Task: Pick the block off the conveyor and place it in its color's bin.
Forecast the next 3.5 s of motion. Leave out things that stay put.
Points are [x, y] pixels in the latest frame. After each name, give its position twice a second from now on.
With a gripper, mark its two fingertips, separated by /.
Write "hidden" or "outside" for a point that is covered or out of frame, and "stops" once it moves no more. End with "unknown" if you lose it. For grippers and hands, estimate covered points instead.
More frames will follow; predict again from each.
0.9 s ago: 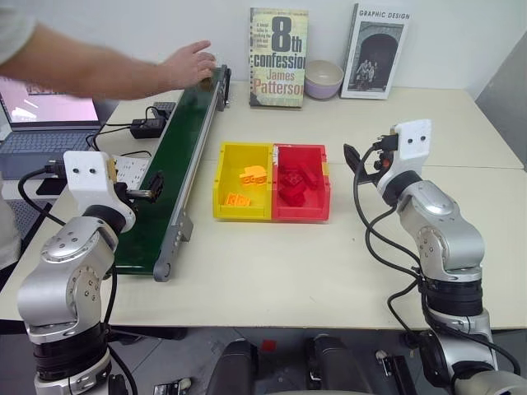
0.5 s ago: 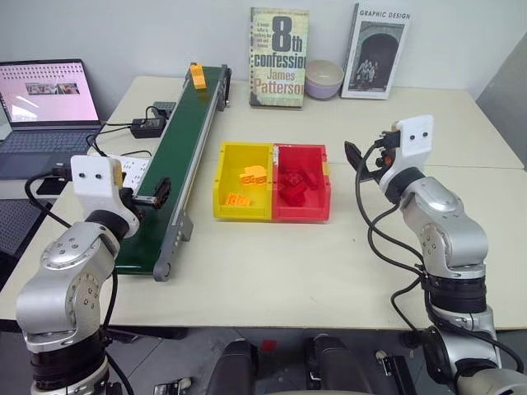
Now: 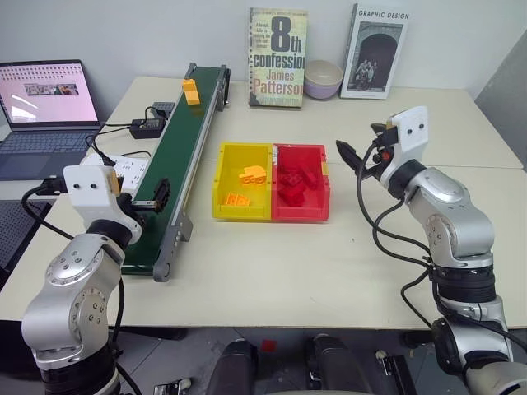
yellow-orange toy block: [190, 91] [185, 108] [174, 128] [165, 152] [153, 180] [141, 208] [148, 176] [218, 156]
left gripper: [111, 180]/[166, 179] [115, 175]/[168, 175] [119, 171]/[172, 171] [122, 182]/[173, 182] [125, 191]/[173, 191] [127, 200]/[161, 200] [141, 167]/[170, 168] [219, 149]/[241, 156]
right gripper: [337, 141]/[371, 125] [289, 173]/[306, 137] [276, 179]/[290, 138] [277, 198]/[286, 155] [274, 207]/[279, 161] [271, 203]/[277, 158] [278, 200]/[287, 158] [285, 194]/[307, 159]

